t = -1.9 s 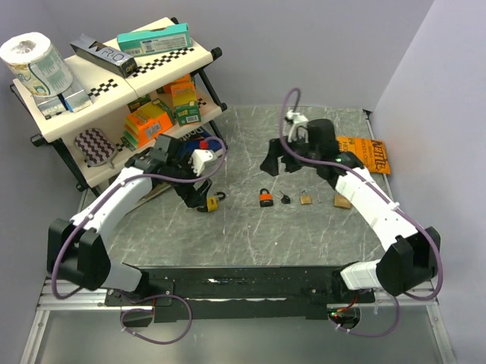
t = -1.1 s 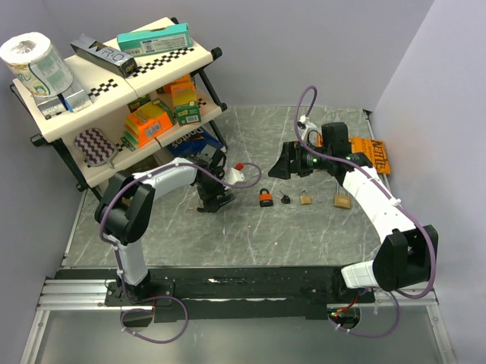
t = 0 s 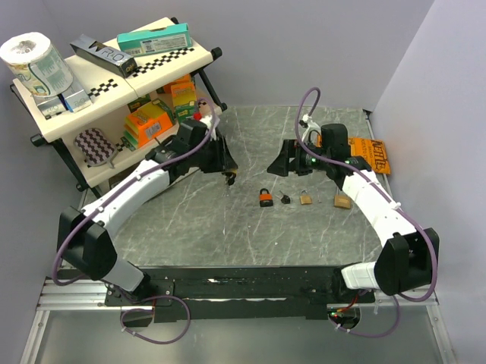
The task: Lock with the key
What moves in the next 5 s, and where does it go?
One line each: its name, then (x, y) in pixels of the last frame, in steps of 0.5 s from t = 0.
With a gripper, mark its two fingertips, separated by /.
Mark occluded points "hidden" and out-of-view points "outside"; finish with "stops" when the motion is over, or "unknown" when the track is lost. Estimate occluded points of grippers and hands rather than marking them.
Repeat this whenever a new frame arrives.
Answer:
yellow padlock: (230, 167) (233, 164) (237, 161) (239, 157) (242, 155) (250, 156) (259, 164) (253, 192) (251, 198) (251, 200) (249, 205)
keys on a ring: (229, 180) (236, 177) (242, 173) (247, 168) (251, 166) (258, 168) (273, 177) (266, 205) (266, 210) hidden (267, 215)
robot's left gripper: (226, 168)/(236, 166) (231, 164)/(240, 158) (237, 164)/(245, 156) (244, 161)/(250, 151) (244, 159)/(250, 149) (230, 165)/(243, 146) (220, 176)/(230, 186) (234, 195)/(234, 211) (237, 205)/(236, 211) stops
robot's right gripper: (268, 170)/(285, 168) (248, 175)/(264, 171) (240, 162)/(259, 160) (241, 158)/(257, 157) (242, 158)/(250, 157) (246, 159)/(254, 158) (263, 173)/(265, 169) (256, 197)/(255, 192) (254, 203)/(253, 198) (254, 205)/(253, 199) (256, 203)/(257, 185)

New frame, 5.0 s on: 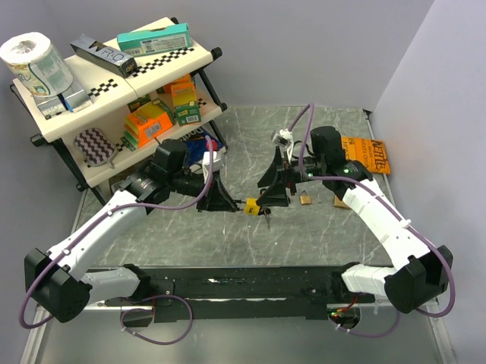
yellow padlock: (249, 206) (250, 199) (250, 200) (251, 203) (253, 207) (247, 205) (239, 201) (240, 203) (238, 202) (233, 200) (226, 198)
keys on a ring: (267, 215) hidden (270, 210) (270, 214) (271, 217) (264, 214) (255, 208) (256, 211) (263, 211) (262, 206) (244, 201)
robot's left gripper: (236, 208)/(236, 208) (237, 202)/(237, 202) (237, 204)/(237, 204) (242, 207)/(242, 207) (249, 215)/(249, 215) (238, 205)/(238, 205) (231, 204)/(231, 204) (232, 205)/(232, 205) (229, 204)/(229, 205) (224, 200)/(224, 200) (218, 203)/(218, 203)
robot's right gripper: (256, 202)/(257, 185) (255, 216)/(253, 196) (250, 211)/(249, 204) (249, 212)/(248, 206) (253, 221)/(252, 216) (255, 213)/(253, 201) (261, 205)/(261, 194) (252, 205)/(252, 203) (261, 204)/(261, 204) (265, 199)/(265, 199) (240, 198)/(240, 198)

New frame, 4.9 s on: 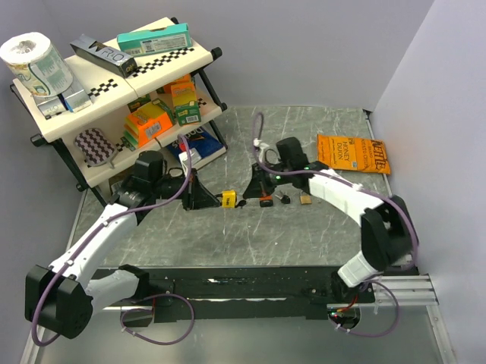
yellow padlock: (227, 199) (223, 198) (223, 200) (222, 206) (224, 210) (233, 224) (241, 228) (243, 231) (244, 232) (245, 234) (246, 237)
keys on a ring: (247, 199) (236, 205) (242, 198) (243, 202) stops
robot's left gripper: (219, 203)/(219, 203) (216, 202)/(216, 202) (215, 205)/(215, 205) (212, 211)/(213, 211) (213, 213)/(213, 213) (224, 227)/(224, 227) (232, 228)/(231, 228) (234, 232)/(234, 232) (234, 233)/(234, 233) (236, 234)/(235, 235) (237, 236)/(237, 237)
robot's right gripper: (244, 196)/(244, 196) (237, 200)/(237, 200) (243, 195)/(243, 195) (238, 195)/(244, 193) (253, 199)/(259, 177) (270, 225)/(270, 190) (269, 239)/(263, 205) (261, 241)/(256, 211) (264, 248)/(256, 215) (263, 248)/(255, 215) (260, 247)/(253, 220)

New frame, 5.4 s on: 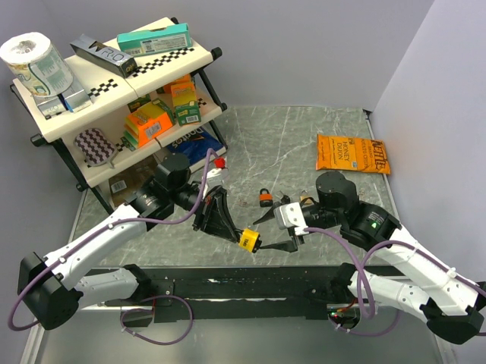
yellow padlock: (248, 240) (249, 243) (251, 249) (252, 256) (252, 257) (245, 233) (244, 222) (245, 212) (246, 192) (243, 188) (241, 187)
robot's left gripper: (238, 239)/(238, 239) (239, 243)/(239, 243) (242, 248)/(242, 248) (243, 258)/(243, 258) (243, 257)/(243, 258) (235, 228)/(235, 228) (237, 222)/(237, 222) (237, 214)/(237, 219) (227, 189)/(239, 189) (232, 191)/(244, 179) (234, 190)/(242, 177)
robot's right gripper: (259, 247)/(253, 224) (259, 250)/(253, 231) (259, 255)/(253, 238) (259, 264)/(252, 250) (260, 266)/(252, 250) (259, 237)/(258, 211) (248, 229)/(248, 208) (245, 221)/(245, 214) (246, 194)/(249, 189) (239, 189)/(244, 185) (238, 185)/(244, 182)

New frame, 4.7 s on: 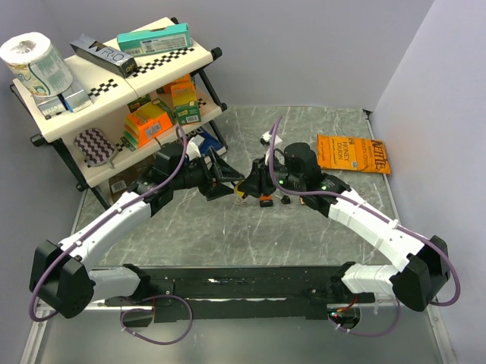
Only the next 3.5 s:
yellow padlock: (241, 188) (241, 187) (238, 188) (230, 195) (216, 205) (219, 203) (222, 201) (222, 201)
robot's left gripper: (233, 190)/(244, 177) (234, 190)/(242, 177) (236, 187)/(241, 180) (222, 196)/(229, 191) (212, 206)/(221, 205) (216, 202)/(225, 201) (219, 200)/(228, 199) (215, 192)/(234, 192)
robot's right gripper: (238, 187)/(244, 184) (238, 185)/(244, 182) (236, 186)/(242, 183) (232, 191)/(249, 177) (251, 194)/(267, 179) (254, 197)/(269, 183) (254, 197)/(269, 184) (256, 192)/(271, 179)

